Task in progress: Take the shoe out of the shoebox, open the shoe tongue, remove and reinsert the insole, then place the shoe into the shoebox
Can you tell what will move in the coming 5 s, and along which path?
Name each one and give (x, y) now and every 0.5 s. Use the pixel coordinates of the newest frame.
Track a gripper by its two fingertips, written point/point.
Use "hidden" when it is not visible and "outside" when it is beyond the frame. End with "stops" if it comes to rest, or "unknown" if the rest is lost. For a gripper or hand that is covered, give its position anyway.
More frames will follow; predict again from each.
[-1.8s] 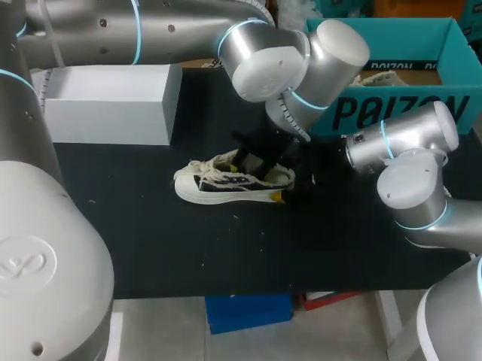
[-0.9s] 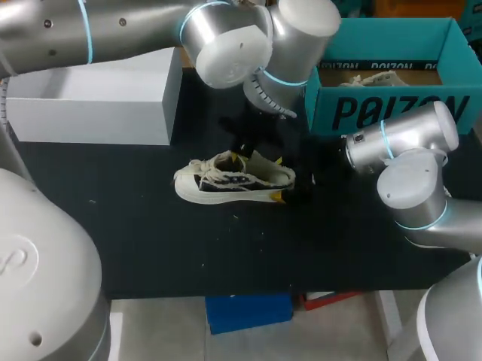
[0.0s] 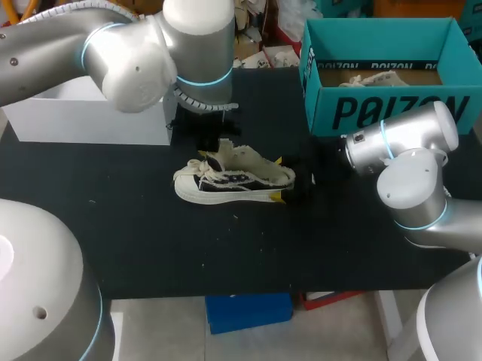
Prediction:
robot's left gripper: (207, 154)/(208, 154) (196, 160)/(197, 160) (187, 166)/(195, 166) (189, 153)/(217, 158) (213, 131)/(229, 143) (243, 136)/(244, 139) (246, 139)/(246, 139) (246, 144)/(246, 144) (242, 149)/(242, 149) (240, 159)/(240, 159) (240, 168)/(240, 168)

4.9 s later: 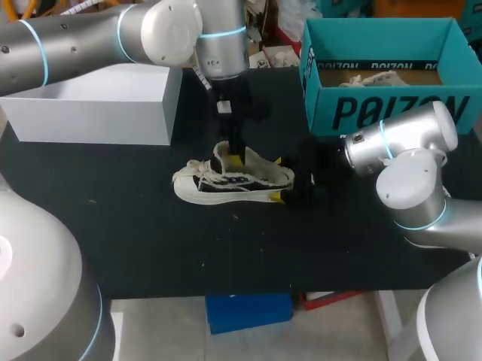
robot's left gripper: (241, 166)/(241, 166) (240, 177)/(240, 177) (243, 185)/(243, 185) (245, 193)/(245, 193) (246, 193)/(245, 195) (246, 188)/(242, 198) (242, 183)/(240, 195) (242, 176)/(240, 190) (243, 167)/(241, 182) (244, 176)/(244, 177) (244, 168)/(244, 169)

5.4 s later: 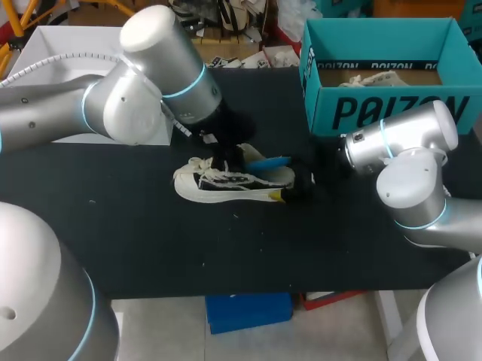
blue insole: (241, 172) (242, 174) (243, 176) (244, 175) (247, 168) (254, 149) (260, 143) (262, 145) (265, 143) (261, 127) (258, 112)
robot's left gripper: (244, 168)/(244, 169) (263, 164)/(257, 183) (276, 156)/(267, 183) (277, 166)/(275, 176) (270, 164)/(269, 166) (277, 130)/(276, 132) (268, 122)/(266, 124) (268, 122)/(266, 124) (264, 110)/(263, 112) (251, 82)/(249, 84) (244, 62)/(243, 64)

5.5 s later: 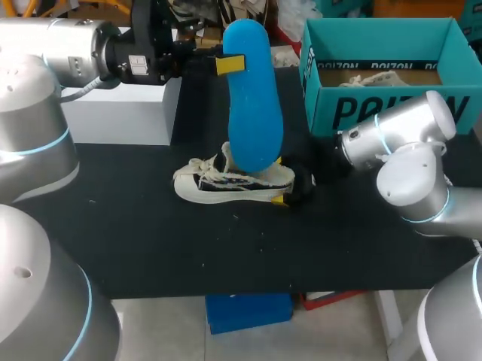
robot's right gripper: (272, 201)/(271, 172) (284, 186)/(280, 157) (281, 176)/(275, 148) (275, 177)/(270, 149) (275, 177)/(271, 150) (266, 174)/(264, 145) (272, 177)/(272, 145) (273, 182)/(275, 150) (272, 188)/(274, 158) (271, 196)/(273, 167) (272, 198)/(274, 168)

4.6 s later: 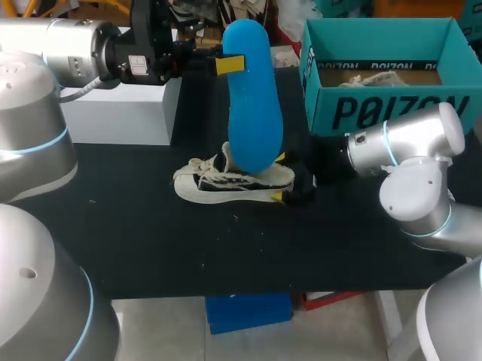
black and white canvas sneaker: (233, 178) (233, 178) (233, 178) (233, 178) (233, 178) (233, 178) (234, 177) (236, 175) (253, 160) (282, 138) (273, 144)
robot's right gripper: (270, 198)/(273, 168) (275, 196)/(276, 167) (286, 172)/(284, 143) (271, 164)/(267, 138) (253, 171)/(251, 146) (250, 174)/(249, 150) (249, 165)/(249, 156) (249, 161)/(249, 161) (264, 140)/(264, 139) (288, 122)/(288, 121) (281, 128)/(282, 128)

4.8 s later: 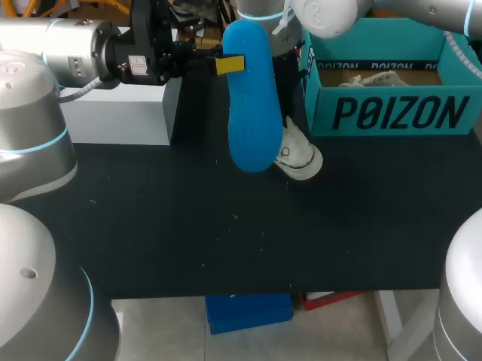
black and white canvas sneaker: (278, 141) (265, 148) (265, 155) (268, 162) (270, 167) (270, 170) stops
robot's right gripper: (284, 126)/(284, 126) (274, 136)/(274, 136) (264, 154)/(264, 154) (272, 163)/(273, 163) (278, 169)/(278, 169) (274, 167)/(286, 167) (277, 143)/(313, 151) (288, 118)/(319, 133) (292, 112)/(317, 131) (294, 110)/(316, 130) (292, 104)/(305, 128)

